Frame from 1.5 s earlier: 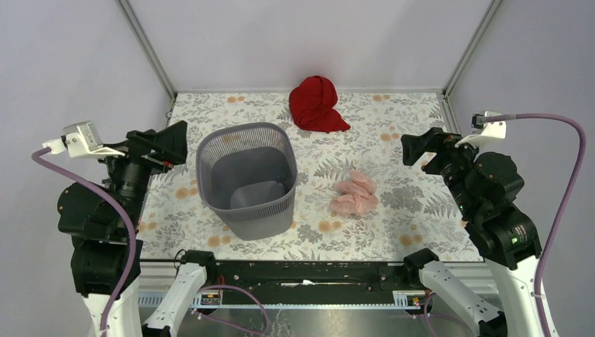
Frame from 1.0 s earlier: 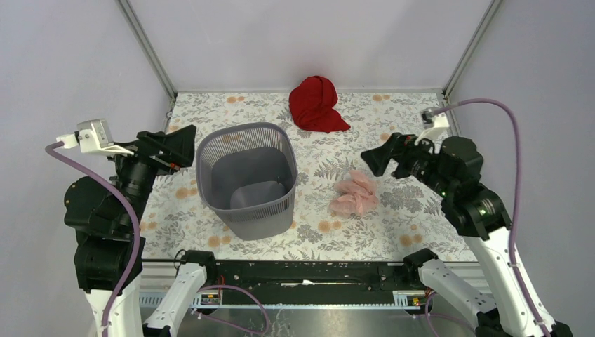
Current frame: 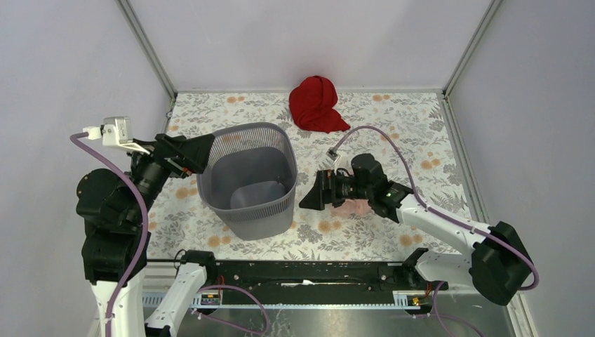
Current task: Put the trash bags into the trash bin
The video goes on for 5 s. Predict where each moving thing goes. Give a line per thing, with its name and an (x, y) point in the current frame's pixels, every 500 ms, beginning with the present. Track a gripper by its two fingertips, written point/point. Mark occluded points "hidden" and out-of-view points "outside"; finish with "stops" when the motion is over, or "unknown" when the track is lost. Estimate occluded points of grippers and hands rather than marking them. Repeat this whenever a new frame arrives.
pink plastic trash bag: (355, 195) (355, 195) (355, 195) (352, 195) (336, 200) (322, 212) stops
robot's left gripper: (187, 134)/(213, 131) (190, 134)/(215, 132) (192, 135)/(217, 132) (203, 133)/(227, 134) (241, 127)/(255, 130) (306, 160)/(323, 169) (308, 162)/(324, 172) (345, 188)/(369, 203) (337, 192)/(363, 207) (330, 197)/(352, 209) (335, 205)/(343, 209)
robot's right gripper: (300, 204)/(314, 200) (280, 214)/(292, 204) (291, 209)/(310, 197) (353, 195)/(380, 195) (344, 204)/(344, 204) (328, 204)/(344, 202) (338, 199)/(354, 199) (356, 196)/(376, 200) (392, 182)/(411, 192) (397, 183)/(416, 194) (397, 183)/(416, 194)

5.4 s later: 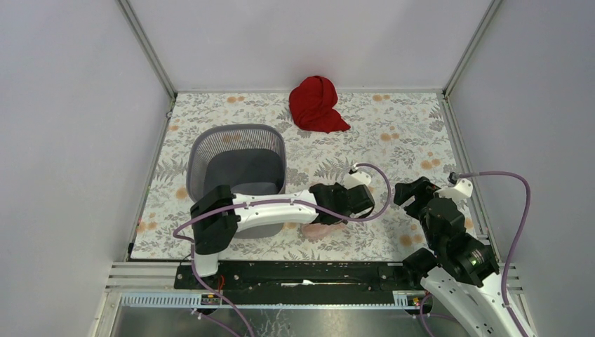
pink plastic trash bag: (323, 210) (355, 191) (335, 190) (334, 195) (330, 190) (337, 196) (343, 201) (381, 200) (377, 198) (367, 188) (356, 185)
robot's left gripper: (339, 208)/(339, 208) (338, 169)/(338, 169) (344, 170)/(344, 170) (351, 168)/(351, 168) (336, 152)/(336, 152) (353, 164)/(353, 164) (358, 168)/(364, 170) (325, 164)/(345, 174) (345, 189)/(359, 195) (339, 178)/(339, 178) (319, 164)/(319, 164)
robot's right gripper: (398, 184)/(416, 194) (381, 185)/(400, 190) (351, 190)/(367, 187) (349, 188)/(350, 188) (355, 188)/(371, 189) (346, 191)/(362, 177) (349, 184)/(349, 184) (375, 177)/(375, 177) (375, 178)/(375, 178) (385, 185)/(385, 185) (392, 192)/(392, 192)

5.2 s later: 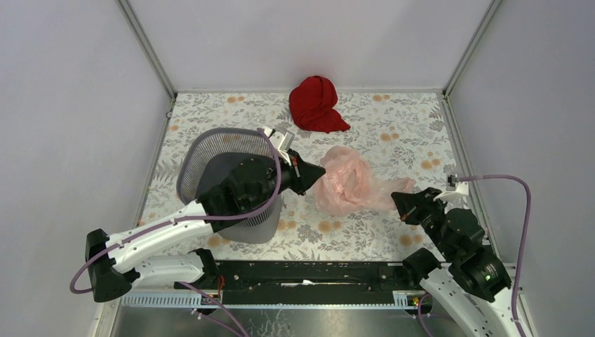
pink plastic trash bag: (351, 183) (356, 179) (358, 188) (357, 185) (355, 181) (365, 206) stops
robot's left gripper: (325, 169)/(325, 169) (297, 145)/(297, 145) (318, 170)/(318, 170) (309, 172)/(324, 188) (331, 170)/(346, 181) (352, 180)/(363, 182) (355, 177)/(375, 181) (344, 177)/(366, 182) (356, 175)/(376, 179) (342, 173)/(367, 180) (345, 160)/(368, 172)
robot's right gripper: (393, 192)/(393, 192) (419, 194)/(419, 194) (419, 163)/(419, 163) (377, 132)/(377, 132) (370, 171)/(370, 171) (377, 162)/(377, 162) (379, 163)/(379, 163) (383, 163)/(383, 163) (383, 161)/(383, 161) stops

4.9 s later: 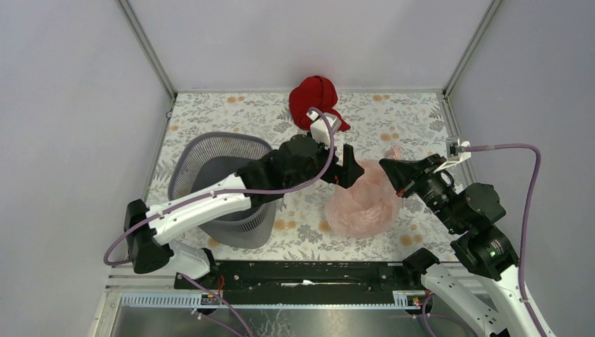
pink plastic trash bag: (364, 201) (366, 205) (371, 197) (362, 172) (355, 176) (347, 182) (346, 182) (339, 179) (349, 181) (363, 184) (376, 181)
robot's left gripper: (340, 160)/(363, 171) (349, 168)/(373, 181) (363, 176)/(369, 179) (351, 157)/(351, 157) (346, 156)/(346, 156) (345, 162)/(345, 162) (344, 164)/(344, 164) (343, 155)/(343, 155) (341, 151)/(341, 151) (334, 171)/(334, 171) (337, 173)/(353, 182)
robot's right gripper: (381, 158)/(381, 158) (384, 156)/(384, 156) (391, 155)/(391, 155) (402, 169)/(402, 169) (402, 187)/(405, 187) (391, 189)/(416, 188) (374, 190)/(399, 185) (364, 196)/(390, 190) (389, 181)/(391, 181) (410, 162)/(410, 162) (397, 163)/(397, 163)

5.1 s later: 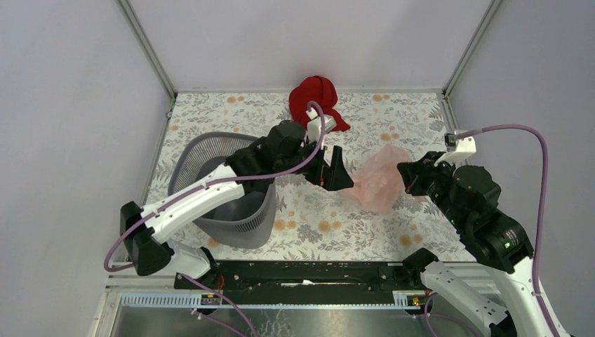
pink plastic trash bag: (379, 180) (391, 197) (391, 182) (389, 165) (378, 164) (365, 183) (348, 198) (331, 201) (327, 204) (331, 198) (350, 184)
robot's left gripper: (335, 174)/(353, 183) (352, 191)/(368, 198) (360, 200)/(376, 202) (366, 183)/(370, 183) (334, 161)/(334, 161) (340, 186)/(340, 186) (342, 189)/(342, 189) (342, 190)/(342, 190) (342, 191)/(342, 191) (333, 183)/(346, 185) (340, 176)/(350, 180)
robot's right gripper: (399, 163)/(399, 163) (404, 159)/(404, 159) (405, 144)/(405, 144) (413, 146)/(413, 146) (432, 154)/(432, 154) (394, 166)/(408, 165) (363, 180)/(384, 162) (349, 189)/(360, 176) (348, 187)/(353, 182) (353, 179)/(353, 179) (373, 161)/(373, 161)

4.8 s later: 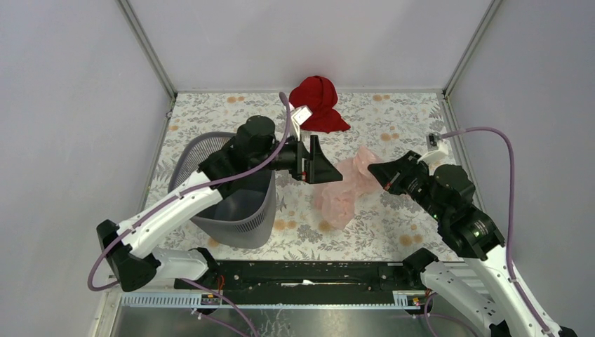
pink plastic trash bag: (347, 186) (357, 180) (363, 176) (369, 175) (375, 173) (368, 179) (358, 180) (336, 171) (331, 164) (342, 158) (354, 152)
grey mesh trash bin: (223, 189) (223, 189) (223, 189) (223, 189) (223, 189) (223, 189) (223, 189) (223, 189) (224, 187) (228, 181) (231, 176)
robot's left gripper: (329, 172)/(343, 176) (358, 177)/(367, 180) (365, 169)/(374, 171) (371, 160)/(381, 163) (374, 160)/(380, 164) (377, 162)/(379, 163) (362, 158)/(362, 158) (335, 135)/(335, 135) (332, 132)/(332, 132) (330, 134)/(330, 134) (355, 133)/(355, 133)
robot's right gripper: (369, 165)/(369, 165) (376, 157)/(376, 157) (379, 155)/(379, 155) (379, 155)/(379, 155) (379, 155)/(379, 155) (377, 154)/(377, 154) (370, 156)/(375, 159) (380, 175)/(405, 176) (379, 184)/(404, 189) (383, 170)/(386, 170) (392, 166)/(392, 166)

